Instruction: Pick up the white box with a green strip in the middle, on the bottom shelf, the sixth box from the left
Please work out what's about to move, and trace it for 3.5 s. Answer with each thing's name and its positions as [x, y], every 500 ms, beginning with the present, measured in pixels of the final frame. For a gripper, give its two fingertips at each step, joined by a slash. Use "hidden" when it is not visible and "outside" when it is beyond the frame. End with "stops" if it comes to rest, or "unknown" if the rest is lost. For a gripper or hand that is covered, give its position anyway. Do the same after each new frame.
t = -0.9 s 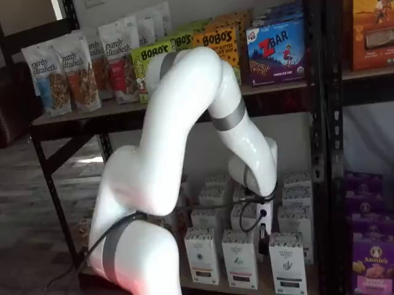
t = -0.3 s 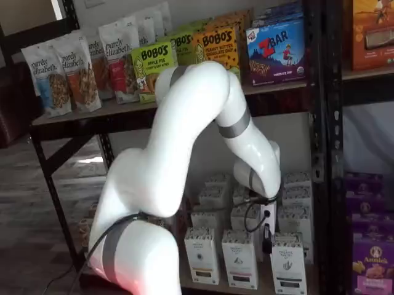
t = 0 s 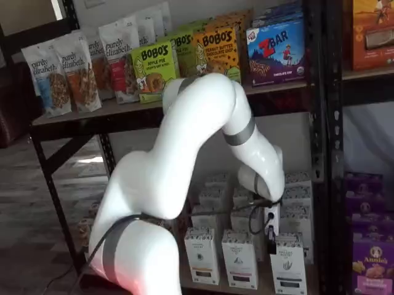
white box with green strip: [288, 264] [288, 264] [288, 264] [288, 264] [288, 265] [286, 267] [278, 269] [266, 264]
gripper: [272, 250]/[273, 229] [276, 254]/[277, 233] [279, 257]/[280, 237] [280, 256]/[280, 240] [279, 256]/[280, 242] [277, 257]/[277, 244] [268, 261]/[269, 247] [256, 255]/[257, 240]

